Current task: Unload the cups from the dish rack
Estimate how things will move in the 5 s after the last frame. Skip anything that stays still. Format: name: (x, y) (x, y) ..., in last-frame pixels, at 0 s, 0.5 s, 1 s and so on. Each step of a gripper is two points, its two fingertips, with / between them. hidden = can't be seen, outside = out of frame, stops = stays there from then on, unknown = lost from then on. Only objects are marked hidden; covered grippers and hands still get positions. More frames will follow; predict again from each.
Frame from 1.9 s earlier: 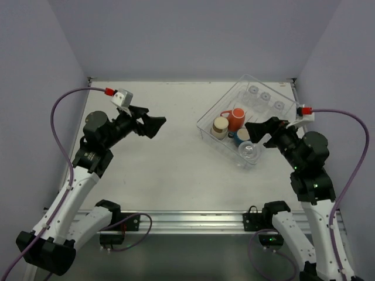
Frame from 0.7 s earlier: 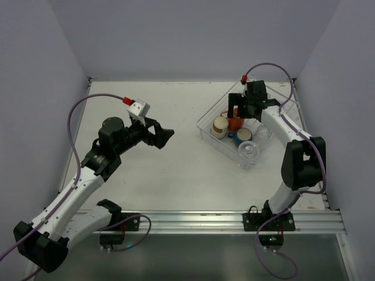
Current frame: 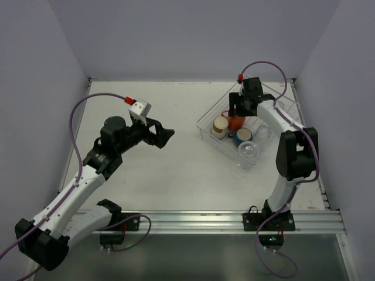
orange mug: (235, 119) (239, 108) (229, 111) (220, 115) (217, 115) (214, 116) (179, 99) (142, 113) (124, 120) (119, 120) (118, 119)
robot's left gripper: (157, 121)/(174, 131) (160, 122)/(176, 131) (189, 118)/(197, 123) (208, 120)/(214, 123) (214, 117)/(215, 118) (214, 118)/(214, 118) (185, 101)/(186, 101) (144, 107)/(145, 107) (129, 118)/(130, 118) (122, 118)/(129, 118) (112, 103)/(132, 99)
robot's right gripper: (231, 115)/(245, 114) (236, 104)/(251, 104) (231, 106)/(243, 110) (227, 109)/(232, 112) (224, 112)/(225, 116) (223, 111)/(222, 116) (224, 114)/(225, 118) (221, 126)/(233, 128) (219, 133)/(234, 133) (220, 133)/(235, 133) (223, 133)/(239, 134)

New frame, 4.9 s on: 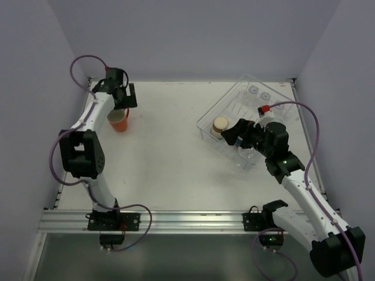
cream cup with brown band: (220, 128) (220, 128) (220, 128) (220, 127) (220, 121) (207, 121) (203, 123) (194, 123) (172, 120) (151, 118) (143, 118)
robot's left gripper: (112, 109)/(132, 106) (151, 98)/(169, 101) (156, 124)/(171, 130) (157, 124)/(172, 131) (165, 124)/(177, 129) (191, 122)/(198, 127) (199, 122)/(200, 123) (195, 119)/(195, 119) (187, 104)/(187, 104) (161, 110)/(161, 110) (148, 115)/(149, 115)
robot's right gripper: (222, 132)/(238, 134) (222, 128)/(239, 130) (214, 123)/(233, 122) (213, 125)/(230, 124) (219, 114)/(234, 113) (208, 121)/(217, 121) (206, 125)/(211, 124) (204, 124)/(209, 124) (207, 123)/(212, 124) (212, 133)/(224, 133) (213, 139)/(227, 139)

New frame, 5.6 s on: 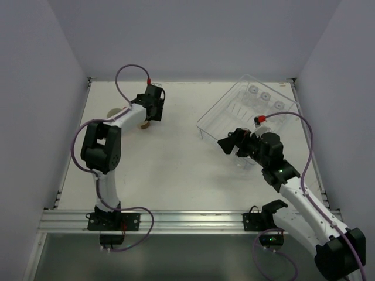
clear faceted tumbler: (263, 134) hidden hidden (263, 134) (263, 134) (260, 133) (243, 128) (227, 124) (222, 126) (218, 125) (200, 111)
robot's left gripper: (139, 114)/(154, 117) (152, 89)/(173, 92) (164, 122)/(180, 131) (170, 127)/(186, 138) (169, 126)/(186, 138) (170, 126)/(186, 137) (186, 121)/(198, 131) (208, 124)/(215, 127) (216, 125)/(217, 125) (215, 125)/(215, 125) (204, 116)/(204, 116)
robot's right gripper: (219, 141)/(234, 142) (235, 140)/(254, 145) (239, 139)/(260, 143) (251, 128)/(272, 134) (252, 128)/(272, 133) (257, 127)/(271, 131) (250, 108)/(262, 113) (231, 120)/(235, 122) (227, 122)/(229, 124) (225, 122)/(226, 124) (225, 125)/(228, 127)

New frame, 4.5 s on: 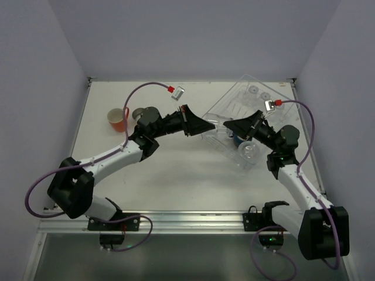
clear faceted tumbler: (217, 125) (199, 110) (176, 114) (166, 115) stops
dark blue mug: (242, 137) (242, 137) (242, 137) (242, 137) (242, 137) (242, 137) (242, 137) (242, 137) (242, 136) (238, 126) (226, 120)
robot's left gripper: (214, 125)/(214, 125) (199, 110)/(199, 110) (178, 106)/(178, 106) (171, 116)/(171, 116) (166, 116)/(172, 118) (159, 107)/(178, 113) (158, 94)/(179, 102) (161, 118)/(179, 126) (163, 119)/(181, 128) (178, 119)/(191, 128) (200, 124)/(209, 131)
robot's right gripper: (225, 122)/(226, 125) (226, 127)/(229, 128) (229, 134)/(239, 135) (229, 137)/(242, 138) (230, 137)/(242, 139) (235, 130)/(251, 135) (238, 125)/(258, 129) (235, 133)/(255, 136) (235, 134)/(253, 137) (232, 123)/(250, 127) (221, 112)/(233, 117)

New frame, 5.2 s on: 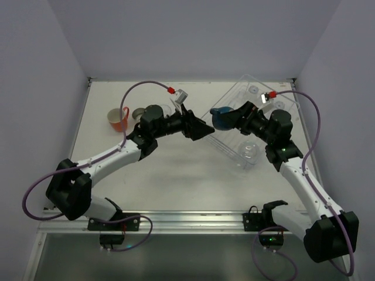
dark blue mug: (223, 118) (212, 117) (200, 115) (189, 114) (157, 128) (131, 143) stops
wide clear glass: (248, 152) (248, 152) (248, 152) (248, 152) (248, 152) (248, 152) (248, 152) (248, 152) (248, 152) (248, 151) (243, 146)
robot's left gripper: (206, 122)/(214, 129) (217, 119)/(220, 122) (219, 120)/(219, 120) (200, 117)/(201, 117) (147, 141)/(148, 141) (138, 145)/(139, 145) (128, 142)/(144, 138) (127, 114)/(146, 110) (151, 123)/(168, 129) (160, 126)/(176, 138) (160, 127)/(176, 138)
robot's right gripper: (220, 115)/(229, 120) (219, 115)/(223, 120) (222, 112)/(221, 117) (221, 123)/(222, 127) (221, 133)/(230, 135) (221, 139)/(231, 140) (222, 140)/(235, 142) (235, 135)/(252, 140) (241, 129)/(261, 135) (238, 147)/(259, 151) (233, 143)/(254, 146)

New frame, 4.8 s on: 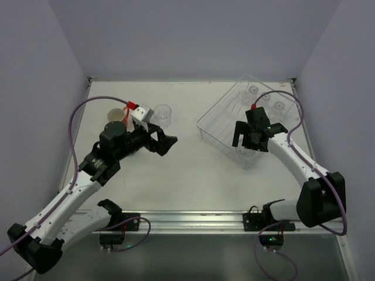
wide clear glass: (246, 149) (235, 139) (227, 136) (223, 134) (221, 132) (223, 132) (224, 132) (224, 133) (228, 133) (232, 134) (233, 135)
robot's left gripper: (160, 127)/(177, 138) (160, 127)/(177, 138) (162, 129)/(178, 139) (162, 129)/(178, 139) (162, 129)/(179, 139) (172, 135)/(186, 144) (181, 134)/(194, 144) (179, 131)/(194, 140) (211, 124)/(223, 133) (224, 120)/(233, 125) (225, 125)/(231, 129)
robot's right gripper: (236, 145)/(256, 149) (230, 132)/(249, 136) (230, 135)/(250, 140) (218, 135)/(232, 141) (226, 127)/(237, 131) (234, 132)/(234, 132) (233, 135)/(233, 135) (232, 136)/(233, 137) (239, 127)/(240, 127) (240, 134)/(241, 134) (240, 135)/(241, 135)

